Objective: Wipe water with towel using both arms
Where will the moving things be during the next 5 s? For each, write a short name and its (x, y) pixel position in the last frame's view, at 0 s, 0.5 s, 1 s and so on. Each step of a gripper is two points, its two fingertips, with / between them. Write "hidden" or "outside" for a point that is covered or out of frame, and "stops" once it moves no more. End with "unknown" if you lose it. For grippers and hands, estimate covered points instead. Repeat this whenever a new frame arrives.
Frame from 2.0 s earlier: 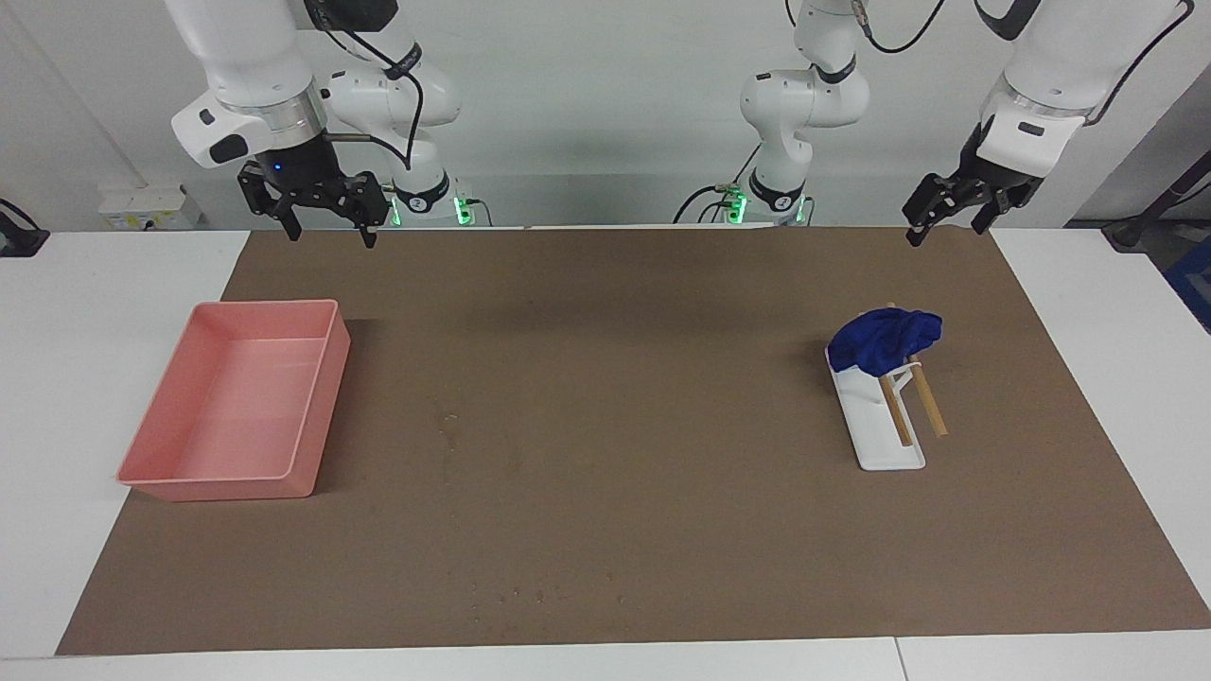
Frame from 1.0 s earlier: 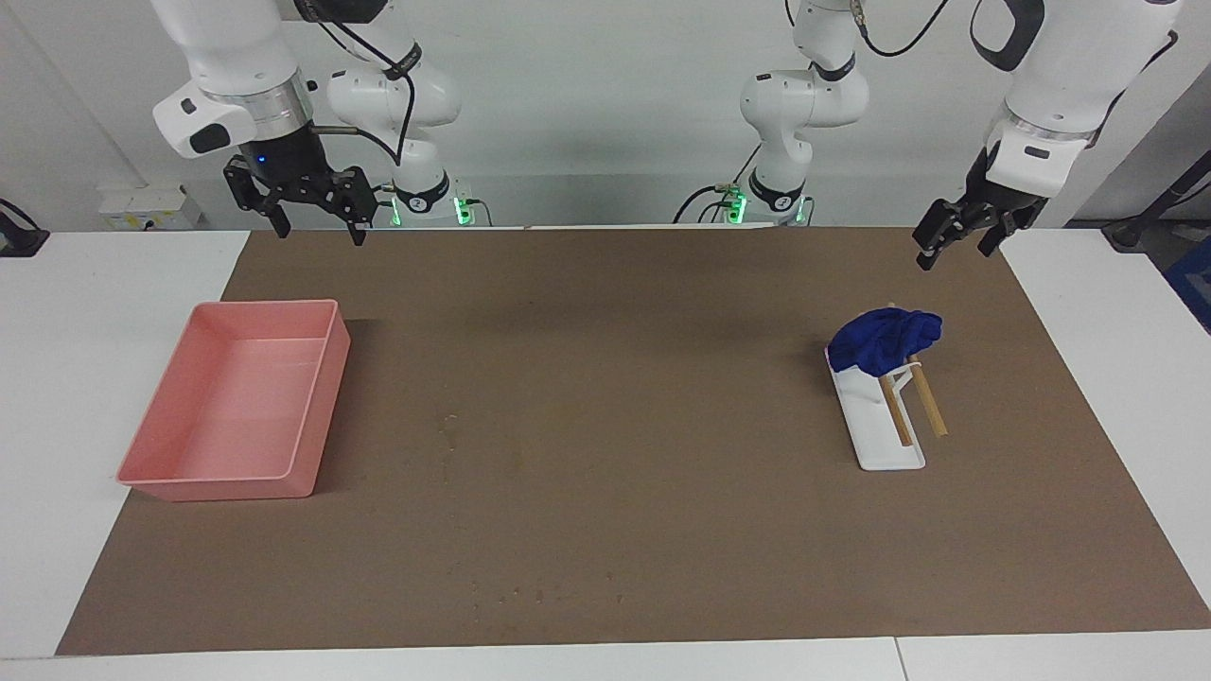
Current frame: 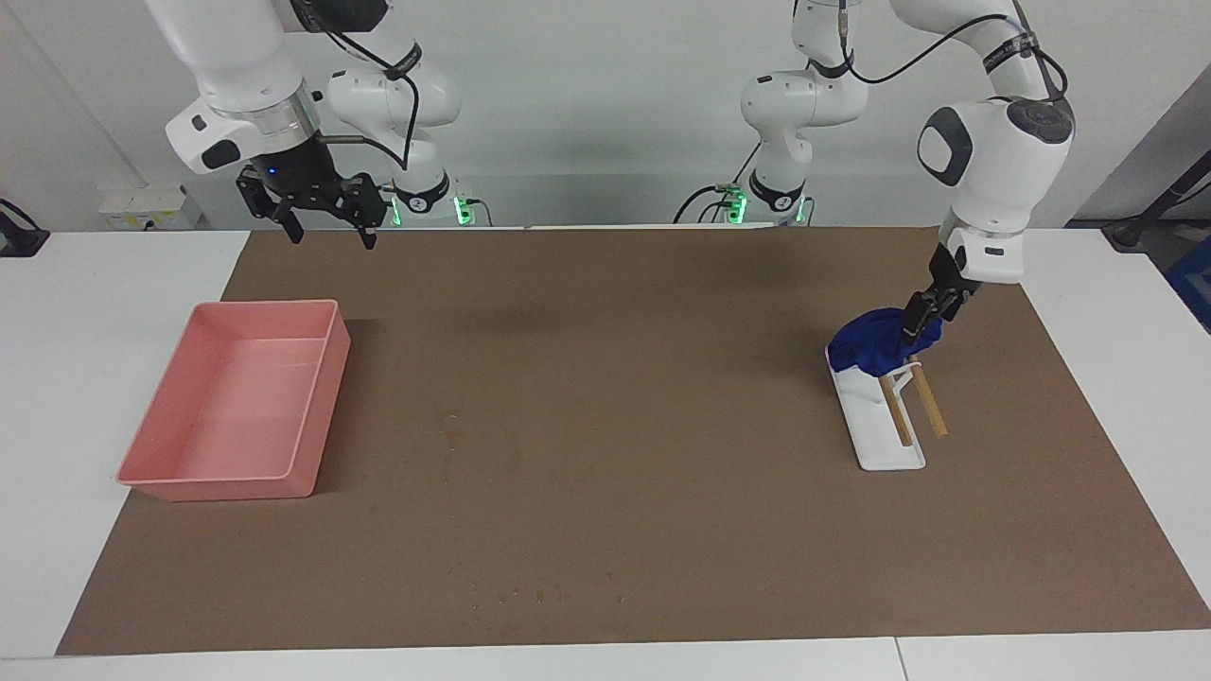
blue towel: (884, 340) (881, 339) (869, 323) (813, 276) (737, 243) (675, 219) (624, 180) (605, 170) (609, 179) (615, 185) (607, 211)
robot's left gripper: (913, 344)/(948, 321) (913, 348)/(934, 334) (915, 317)/(923, 311) (857, 265)/(862, 258) (766, 222)/(768, 215) (708, 203)/(706, 196) (653, 142)/(649, 138) (626, 131)/(622, 127) (628, 136)/(624, 131) (632, 138)/(628, 134) (667, 155)/(656, 137)
robot's right gripper: (301, 240)/(369, 245) (298, 240)/(366, 245) (299, 240)/(367, 245) (359, 238)/(416, 249) (473, 218)/(510, 238) (543, 202)/(564, 238) (582, 202)/(593, 244) (589, 190)/(600, 232) (595, 184)/(605, 220) (607, 203)/(610, 209) (596, 215)/(598, 221)

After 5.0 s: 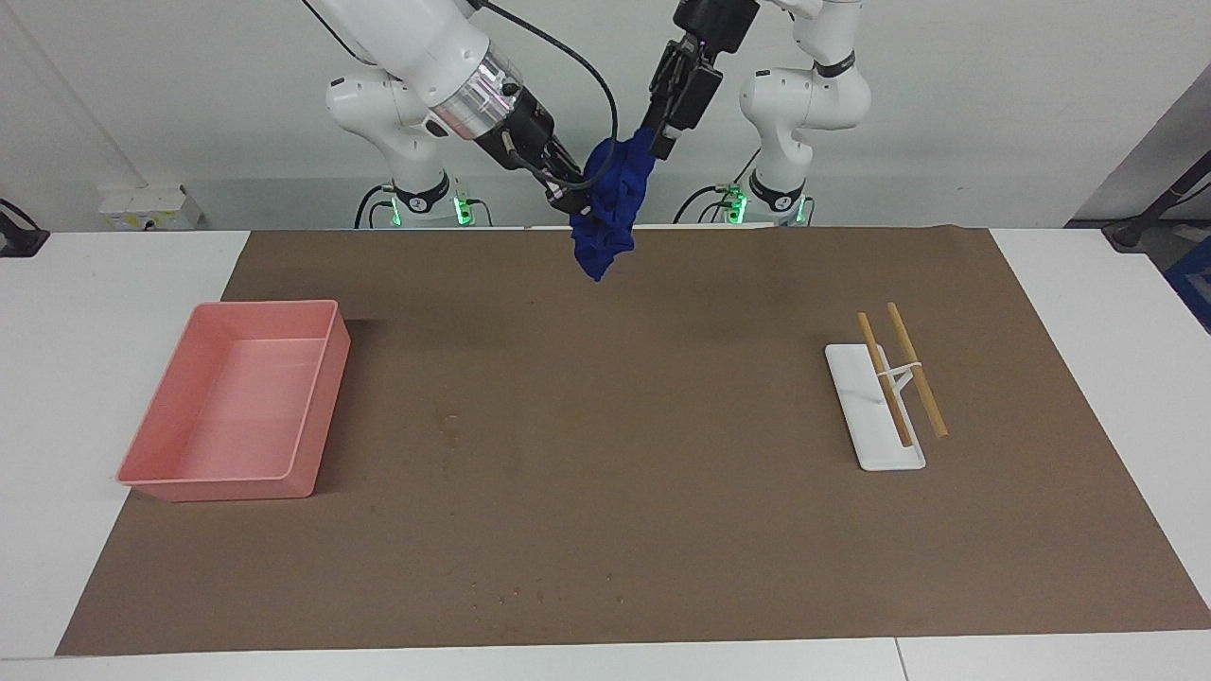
blue towel: (611, 204) (561, 274) (448, 394) (433, 511) (440, 512) (446, 490) (453, 422) (451, 366) (423, 326) (340, 300) (249, 314)
robot's left gripper: (659, 152)/(647, 135) (771, 177)/(771, 148) (874, 186)/(890, 164) (911, 189)/(957, 173) (938, 225)/(988, 207) (933, 235)/(990, 221) (932, 239)/(989, 226) (924, 248)/(981, 236) (923, 254)/(981, 243) (920, 270)/(977, 260) (913, 272)/(970, 262)
robot's right gripper: (598, 213)/(600, 219) (545, 260)/(547, 265) (438, 379)/(442, 383) (409, 509)/(415, 513) (420, 507)/(426, 511) (430, 479)/(435, 482) (438, 408)/(443, 410) (436, 347)/(442, 350) (412, 322)/(418, 324) (317, 276)/(323, 279) (218, 297)/(226, 299)

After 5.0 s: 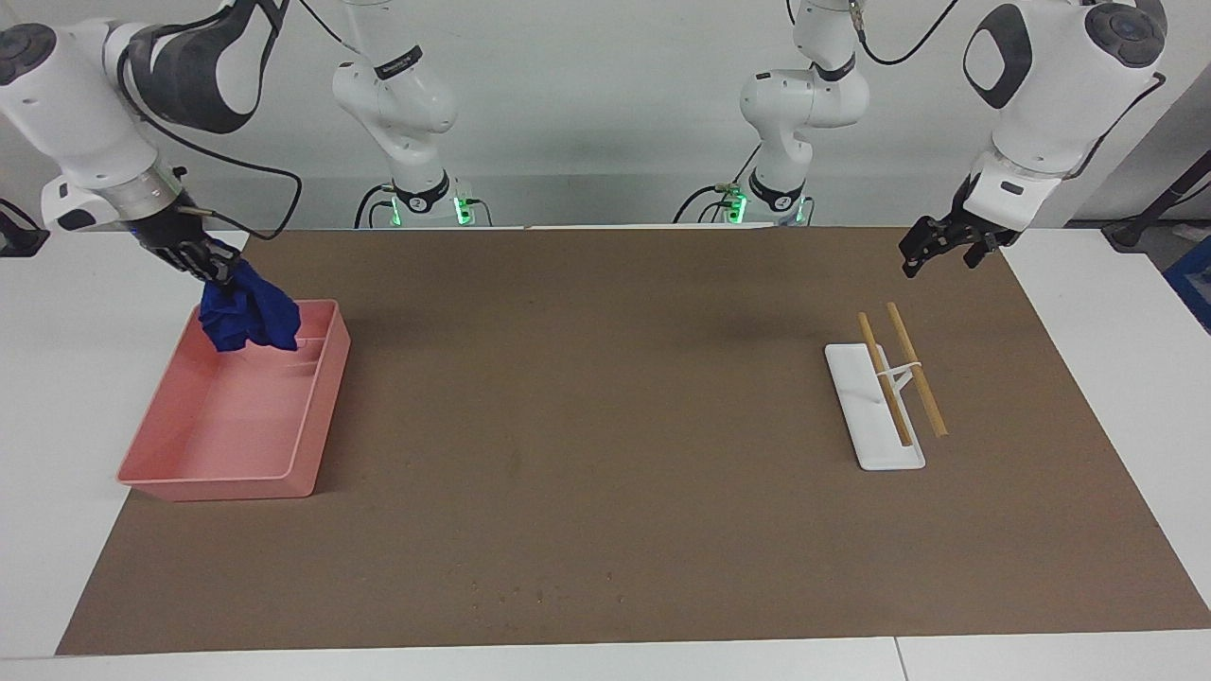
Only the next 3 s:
blue towel: (248, 312) (263, 336) (274, 354) stops
robot's left gripper: (914, 272)/(971, 262) (911, 272)/(969, 263) (906, 273)/(964, 264) (875, 265)/(937, 261) stops
robot's right gripper: (223, 291)/(230, 293) (233, 324)/(241, 325) (239, 336)/(260, 339) (207, 314)/(264, 318) (260, 274)/(324, 280) (307, 234)/(374, 243) (276, 230)/(344, 242)

